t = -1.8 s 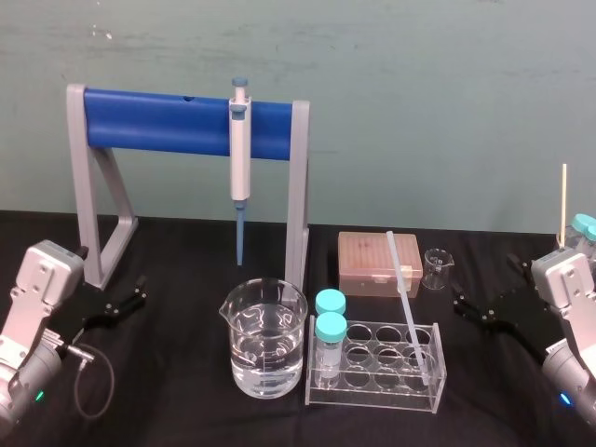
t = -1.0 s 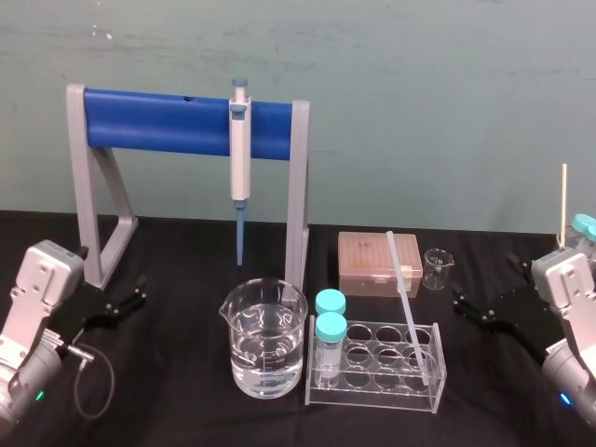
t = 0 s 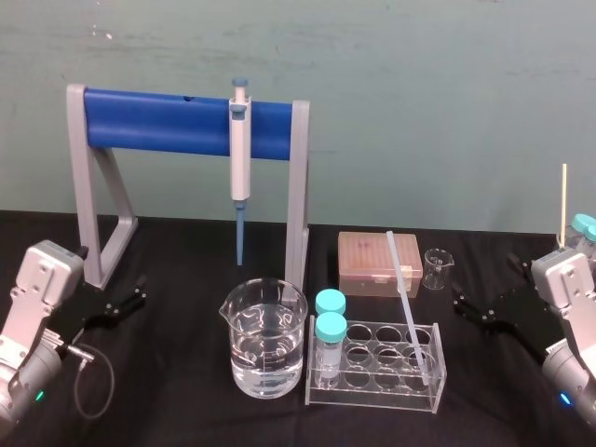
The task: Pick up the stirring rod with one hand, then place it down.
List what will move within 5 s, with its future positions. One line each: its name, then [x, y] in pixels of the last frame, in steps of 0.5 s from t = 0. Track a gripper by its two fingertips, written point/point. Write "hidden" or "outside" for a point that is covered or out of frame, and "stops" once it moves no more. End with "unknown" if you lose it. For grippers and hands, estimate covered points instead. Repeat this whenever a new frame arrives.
robot's right gripper: [454, 282]/[506, 257] [454, 282]/[506, 257] [454, 282]/[506, 257] [456, 282]/[507, 256] [457, 277]/[509, 252] [455, 278]/[507, 253] [453, 275]/[505, 249] [439, 267]/[492, 238] [417, 262]/[469, 227] [391, 248]/[442, 213] [381, 248]/[428, 218]

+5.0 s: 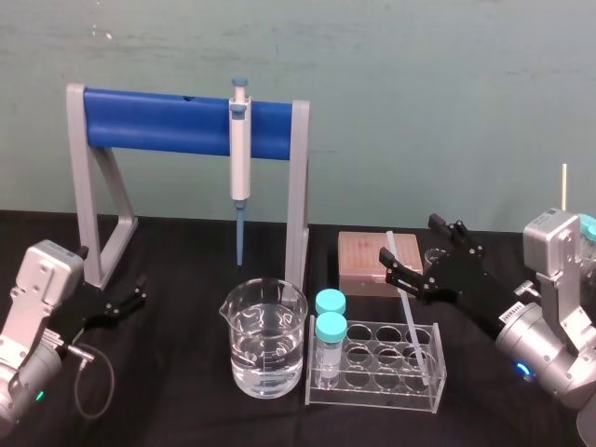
translucent white stirring rod: [408, 308] [408, 308] [408, 308] [408, 308] [409, 308] [409, 308] [410, 308] [409, 308] [410, 302] [414, 282] [418, 257]
robot's right gripper: [381, 248]/[428, 218] [375, 258]/[418, 231] [372, 265]/[415, 240] [373, 265]/[415, 241] [374, 265]/[416, 240] [381, 259]/[406, 245] [393, 256]/[400, 252] [396, 255]/[399, 253] [396, 253]/[400, 251] [402, 234]/[405, 232] [409, 206]/[412, 204]

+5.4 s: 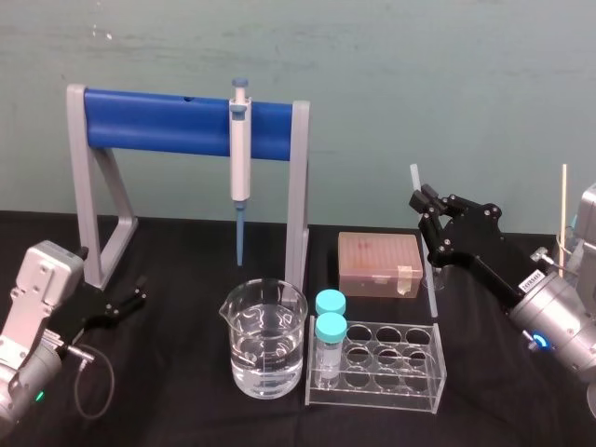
translucent white stirring rod: [424, 240] [436, 234] stops
robot's right gripper: [415, 191]/[419, 189] [428, 188]/[432, 185] stops

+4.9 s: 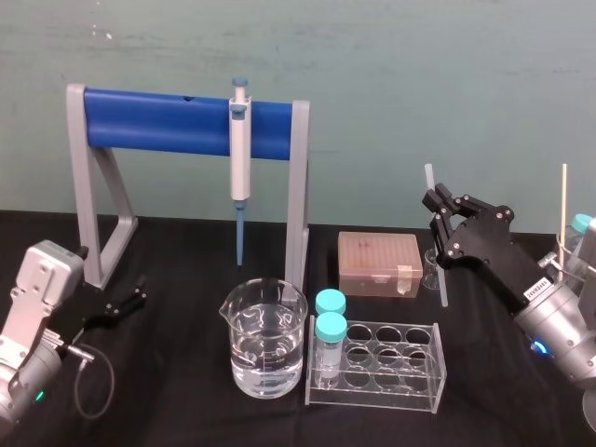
translucent white stirring rod: [437, 236] [426, 237] [418, 245] [410, 253] [403, 260] [402, 264] [406, 267] [401, 273] [400, 280] [399, 286] [399, 291]
robot's right gripper: [429, 190]/[433, 188] [417, 194]/[421, 191] [400, 202]/[404, 198] [394, 209]/[398, 206] [391, 218]/[394, 214] [389, 222]/[393, 219] [394, 223]/[397, 220] [389, 229]/[393, 227] [388, 237]/[391, 234] [384, 244]/[387, 241] [383, 250]/[386, 247]

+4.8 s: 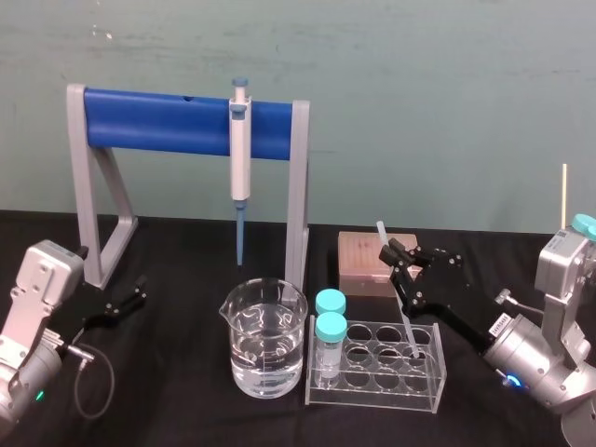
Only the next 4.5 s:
translucent white stirring rod: [399, 290] [399, 294] [400, 298] [398, 302] [395, 304] [401, 311] stops
robot's right gripper: [383, 246]/[386, 244] [382, 254]/[385, 251] [382, 256]/[385, 253] [382, 256]/[385, 253] [374, 258]/[387, 247] [363, 265]/[396, 239] [360, 269]/[400, 236] [361, 267]/[402, 233] [376, 247]/[422, 210] [413, 232]/[465, 206]

